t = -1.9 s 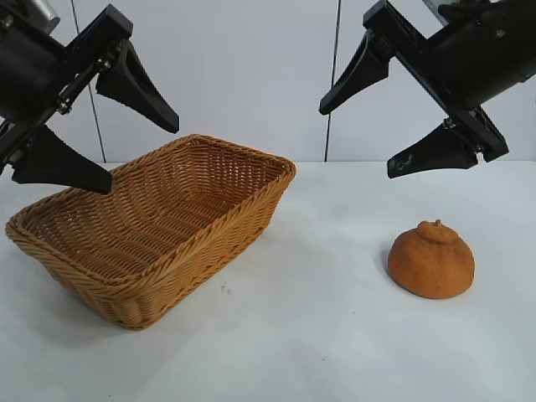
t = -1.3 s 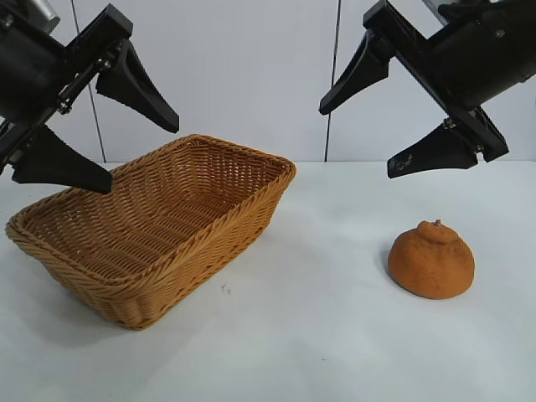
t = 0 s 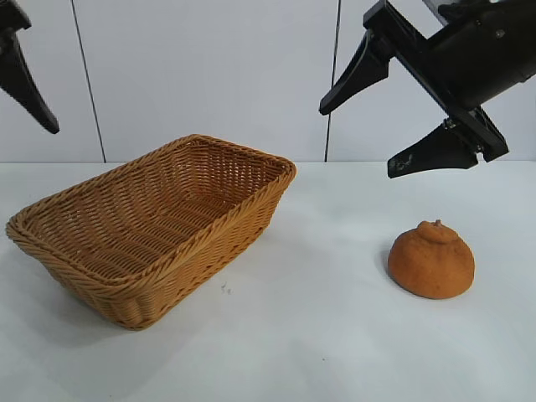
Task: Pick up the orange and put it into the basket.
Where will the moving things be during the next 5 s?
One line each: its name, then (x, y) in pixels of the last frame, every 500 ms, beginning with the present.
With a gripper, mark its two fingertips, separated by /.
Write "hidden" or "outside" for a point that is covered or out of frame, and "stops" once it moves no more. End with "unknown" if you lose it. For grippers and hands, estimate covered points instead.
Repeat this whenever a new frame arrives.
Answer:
brown wicker basket: (152, 229) (152, 229) (152, 229) (154, 228) (164, 227) (198, 191) (212, 206) (220, 228) (225, 241) stops
left gripper: (57, 132)/(0, 188) (89, 180)/(0, 237) (115, 239)/(35, 302) (113, 262)/(70, 301) (80, 268)/(62, 287) (93, 203)/(71, 203) (107, 205)/(84, 201) (115, 233)/(91, 229) (133, 225)/(84, 236) (70, 172)/(26, 183) outside

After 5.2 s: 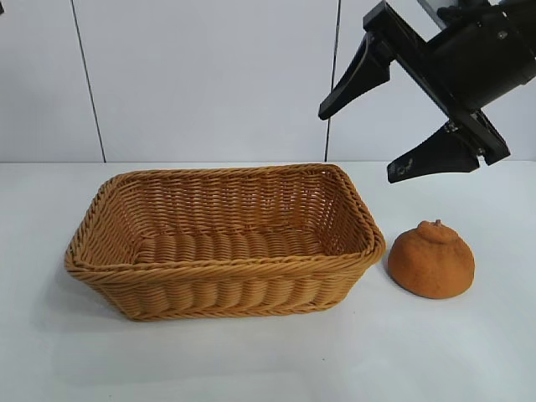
orange with knobbed top: (430, 260) (430, 260) (430, 260) (430, 260) (431, 260) (432, 259) (435, 244) (444, 182) (399, 121) (286, 144) (251, 203)
right gripper: (321, 117)/(389, 178) (321, 118)/(390, 179) (329, 117)/(400, 174) (355, 115)/(433, 157) (403, 146)/(479, 175) (418, 205)/(470, 220) (432, 236)/(466, 238) (444, 173)/(476, 170) (398, 113)/(434, 109) (285, 137)/(319, 133) (238, 194)/(279, 197)

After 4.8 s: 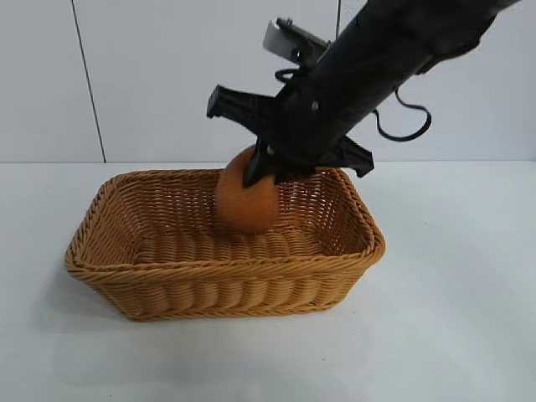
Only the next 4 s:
orange with knobbed top: (247, 191) (258, 229) (260, 237) stops
right gripper: (246, 186)/(275, 183) (222, 211)/(289, 225) (216, 166)/(305, 177) (307, 138)/(398, 135) (468, 126)/(517, 123) (524, 180)/(534, 180) outside outside outside

